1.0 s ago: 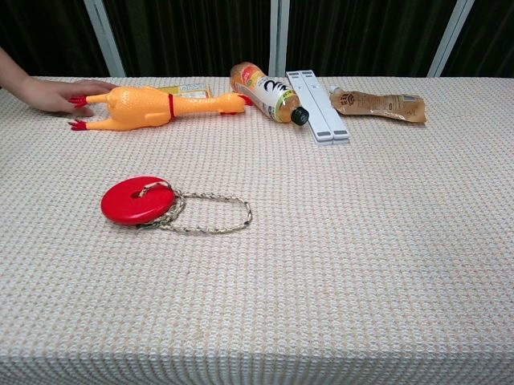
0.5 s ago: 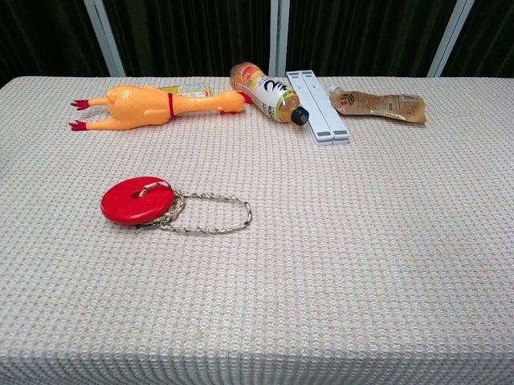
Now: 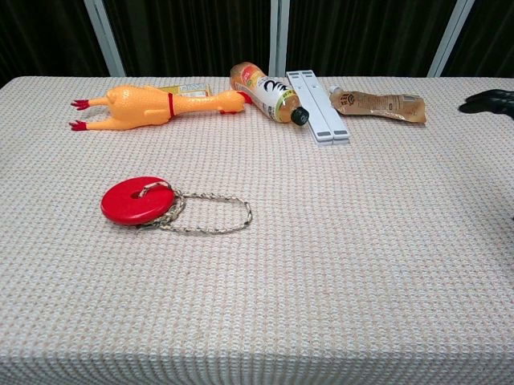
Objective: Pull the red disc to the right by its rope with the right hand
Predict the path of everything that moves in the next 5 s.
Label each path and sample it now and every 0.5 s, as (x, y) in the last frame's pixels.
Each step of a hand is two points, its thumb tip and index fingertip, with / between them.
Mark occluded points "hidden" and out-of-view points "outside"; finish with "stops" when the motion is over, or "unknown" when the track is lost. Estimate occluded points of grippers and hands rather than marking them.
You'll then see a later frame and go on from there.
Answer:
red disc: (137, 201) (137, 201) (137, 201) (137, 201) (138, 201) (138, 201) (148, 201) (148, 201) (175, 200) (220, 202) (352, 199)
braided rope: (193, 210) (193, 210) (193, 210) (193, 210) (193, 210) (195, 210) (204, 214) (202, 208) (243, 195) (319, 179) (438, 179)
right robot hand: (512, 176)/(460, 109) (386, 210)/(313, 141) (308, 242)/(231, 182) (288, 260)/(216, 210) (285, 259)/(217, 212) (281, 250)/(217, 205) (270, 244)/(210, 201) (264, 215)/(255, 219) (308, 185)/(305, 192) (413, 152)/(406, 156) outside

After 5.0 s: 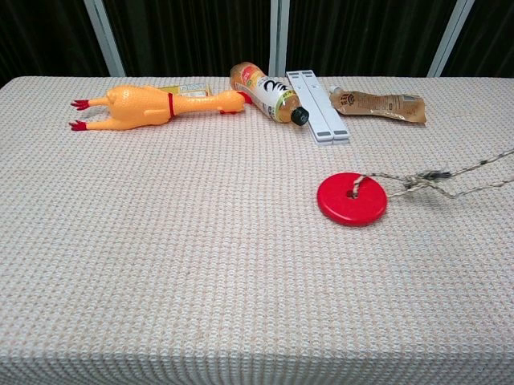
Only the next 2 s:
red disc: (352, 199) (442, 196) (456, 196) stops
braided rope: (438, 179) (492, 180) (492, 166) (478, 170) (466, 221)
right robot hand: outside outside outside (487, 103)/(474, 56) (498, 152)/(470, 40)

